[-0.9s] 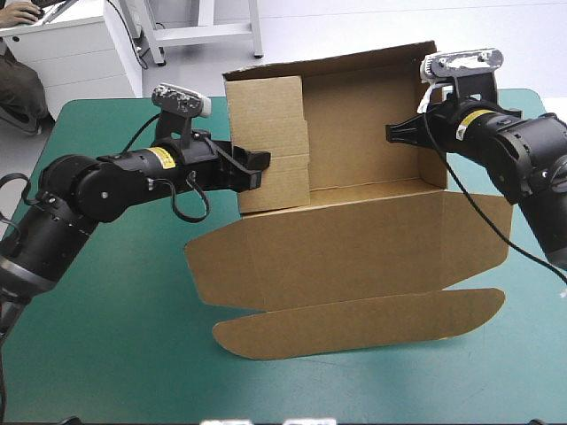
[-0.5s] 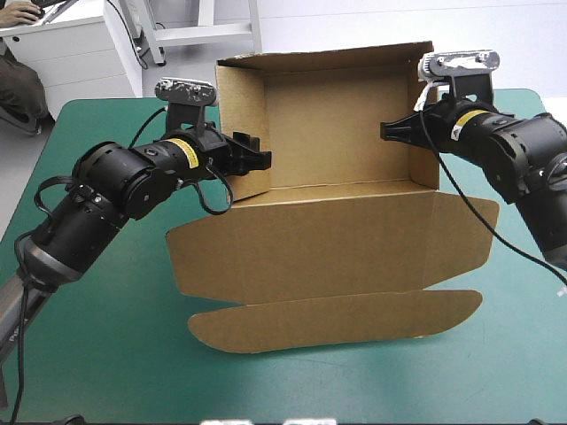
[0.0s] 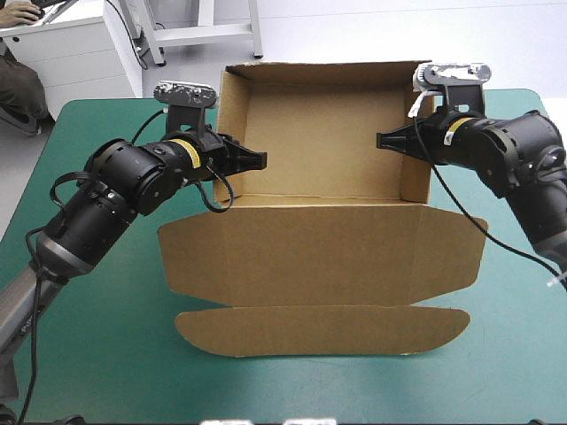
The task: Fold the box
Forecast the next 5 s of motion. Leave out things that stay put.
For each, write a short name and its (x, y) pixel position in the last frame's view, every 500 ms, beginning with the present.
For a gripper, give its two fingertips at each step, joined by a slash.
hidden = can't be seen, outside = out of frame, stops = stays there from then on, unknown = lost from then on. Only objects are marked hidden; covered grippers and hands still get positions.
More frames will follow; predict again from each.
brown cardboard box: (323, 215) (326, 275) (316, 293) (305, 297) (304, 302) (304, 302) (304, 302) (307, 303) (311, 304) (314, 305) (376, 264)
left gripper: (235, 146)/(227, 146) (247, 197)/(240, 196) (246, 210)/(238, 209) (245, 216)/(228, 212) (259, 227)/(218, 215) (241, 222)/(206, 208) (178, 248)/(155, 216) (147, 293)/(128, 251) (122, 341)/(106, 290) (101, 377)/(86, 321) (101, 377)/(86, 321)
right gripper: (408, 135)/(417, 135) (395, 177)/(403, 176) (383, 200)/(391, 199) (372, 217)/(388, 215) (359, 227)/(399, 220) (359, 215)/(401, 205) (364, 205)/(406, 196) (366, 206)/(397, 200) (367, 210)/(385, 206) (368, 212)/(376, 211) (419, 167)/(427, 165)

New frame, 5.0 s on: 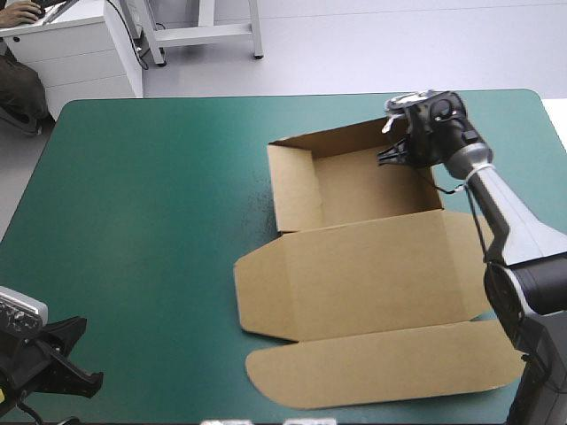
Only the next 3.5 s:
brown cardboard box: (373, 266) (461, 226) (485, 224) (487, 228) stops
left gripper: (101, 377)/(86, 321) (101, 377)/(86, 321) (101, 377)/(86, 321) (102, 378)/(87, 321) (105, 379)/(90, 323) (98, 367)/(78, 316) (125, 376)/(110, 323) (144, 395)/(138, 335)
right gripper: (414, 167)/(422, 166) (546, 154)/(554, 155) (565, 158)/(565, 162) (557, 152)/(565, 165) (561, 146)/(565, 159) (506, 135)/(540, 139) (456, 250)/(482, 227) (444, 355)/(460, 310)

